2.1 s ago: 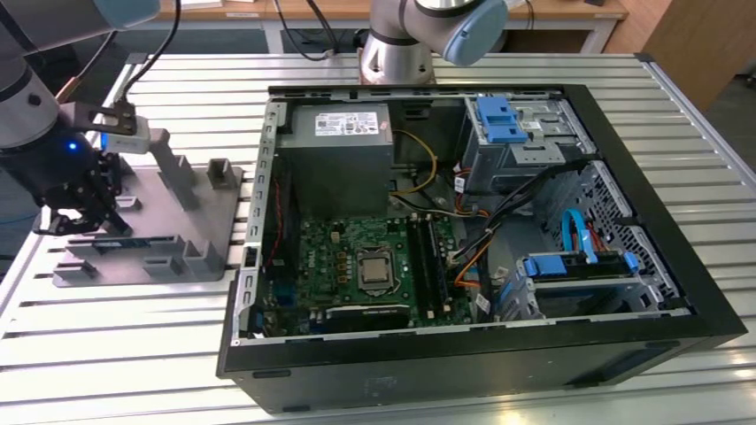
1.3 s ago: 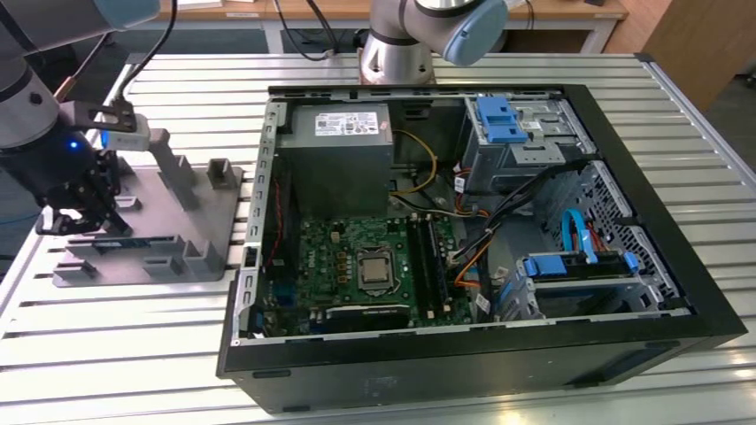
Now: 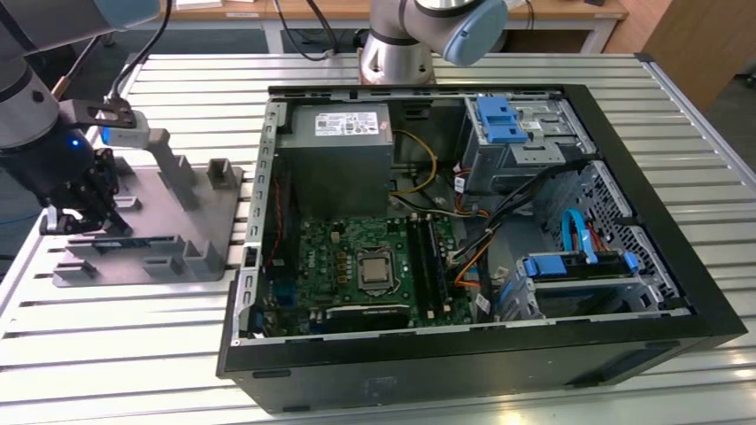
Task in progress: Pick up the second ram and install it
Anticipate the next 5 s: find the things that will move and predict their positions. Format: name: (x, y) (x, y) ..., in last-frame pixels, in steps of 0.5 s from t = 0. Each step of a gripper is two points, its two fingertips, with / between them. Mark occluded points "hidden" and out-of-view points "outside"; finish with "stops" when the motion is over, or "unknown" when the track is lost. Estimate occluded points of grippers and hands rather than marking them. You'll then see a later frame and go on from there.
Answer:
gripper: (119, 231)/(119, 231) (119, 231)/(119, 231) (120, 228)/(118, 234) (122, 224)/(116, 238) (123, 224)/(116, 240) (124, 227)/(119, 244) (126, 230)/(120, 246) (129, 234)/(124, 250) (134, 238)/(129, 254) stops

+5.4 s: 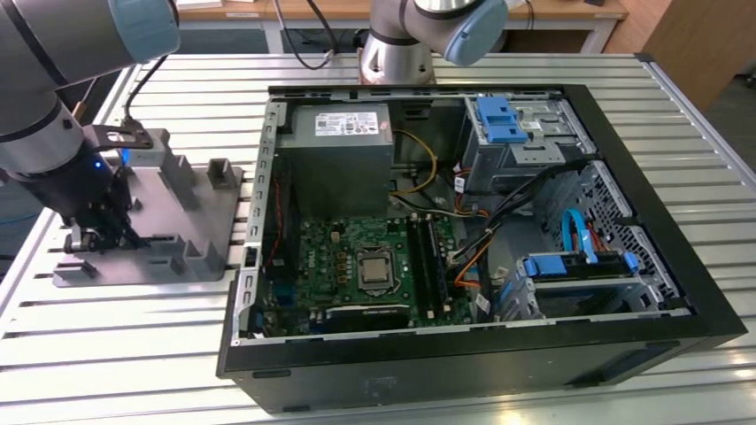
RAM stick: (124, 244) (123, 244) (123, 244) (122, 244) (122, 243) (119, 239) (116, 234) (113, 230) (111, 226) (108, 223) (106, 221)
gripper: (133, 243)/(131, 249) (132, 245)/(132, 247) (132, 245)/(132, 247) (132, 245)/(132, 247) (131, 244)/(131, 246) (127, 239)/(127, 242) (124, 235)/(123, 237) (120, 231)/(119, 233) (117, 227)/(116, 230) (114, 224)/(113, 226) (112, 222)/(111, 224)

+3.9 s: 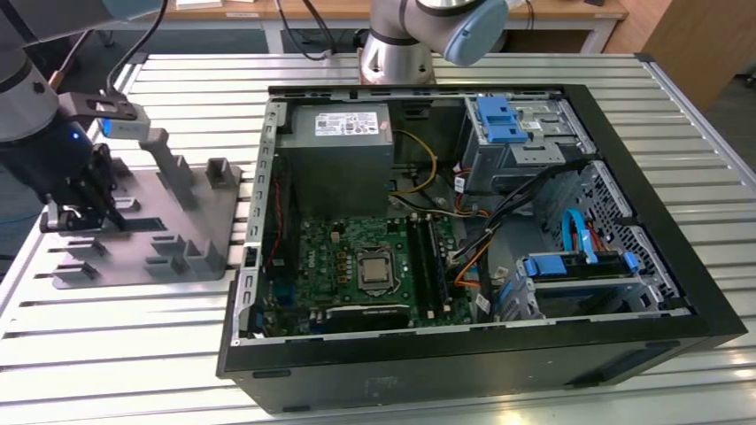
RAM stick: (111, 227) (109, 224) (106, 221) (104, 218) (103, 217) (102, 216) (101, 214) (100, 213) (98, 211) stops
gripper: (118, 228)/(117, 230) (115, 224)/(114, 227) (113, 222)/(112, 225) (111, 220)/(110, 223) (110, 219)/(109, 222) (109, 218)/(108, 220) (108, 216)/(107, 219) (107, 215)/(106, 218) (105, 213)/(104, 216) stops

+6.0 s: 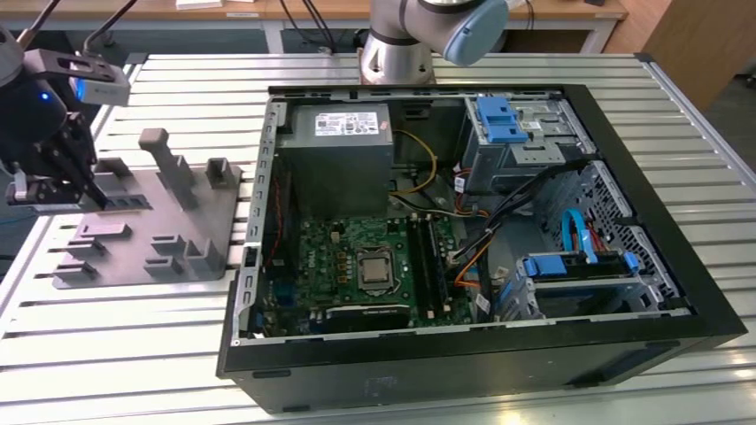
RAM stick: (92, 204) (90, 203) (87, 201) (85, 198) (83, 197) (81, 195) (79, 192) (76, 189) (72, 187) (70, 184) (68, 182)
gripper: (99, 207)/(98, 209) (98, 205)/(97, 208) (96, 202)/(94, 205) (94, 201)/(93, 203) (92, 199)/(91, 201) (91, 198)/(90, 200) (89, 195)/(88, 198) (86, 192)/(85, 194) (84, 189)/(83, 192) stops

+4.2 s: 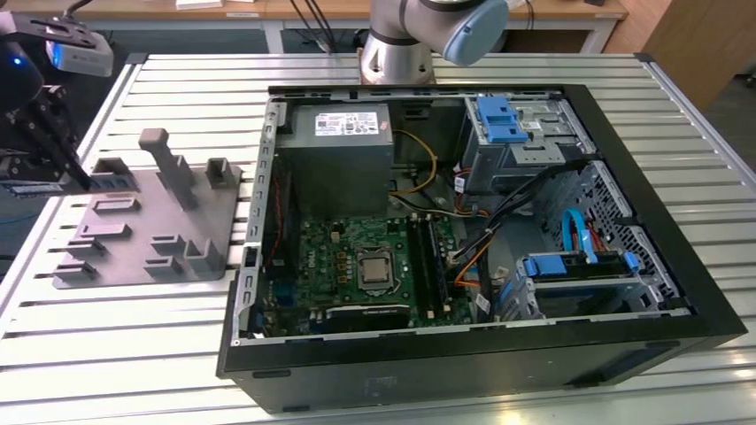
RAM stick: (71, 185) (69, 183) (67, 181) (65, 179) (61, 175) (57, 170) (54, 166) (50, 161) (44, 154) (37, 145) (31, 138)
gripper: (83, 189)/(82, 191) (82, 187)/(81, 189) (80, 185)/(79, 187) (78, 182)/(77, 185) (75, 179)/(74, 182) (72, 175)/(70, 178) (67, 169)/(65, 172) (62, 163)/(60, 166) (55, 156)/(54, 159) (48, 147)/(46, 150) (42, 140)/(40, 143)

